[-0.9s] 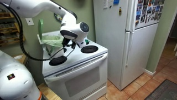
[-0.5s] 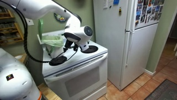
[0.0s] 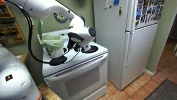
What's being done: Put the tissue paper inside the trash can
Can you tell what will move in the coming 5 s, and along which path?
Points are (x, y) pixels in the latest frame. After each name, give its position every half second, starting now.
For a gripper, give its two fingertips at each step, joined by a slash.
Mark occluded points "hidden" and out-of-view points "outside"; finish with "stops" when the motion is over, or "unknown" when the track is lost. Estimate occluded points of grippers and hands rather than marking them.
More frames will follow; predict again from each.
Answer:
black-tipped kitchen tongs: (75, 48) (76, 49) (76, 49) (76, 49) (79, 50) (82, 51) (83, 52) stops
gripper: (74, 49)/(75, 47) (75, 51)/(76, 49) (76, 51)/(76, 49) (76, 50)/(76, 48) (79, 52)/(79, 50) (82, 52)/(82, 51) (83, 54)/(83, 52) (84, 55)/(84, 51) (86, 53)/(86, 48) (86, 49)/(84, 44) (85, 46)/(83, 41)

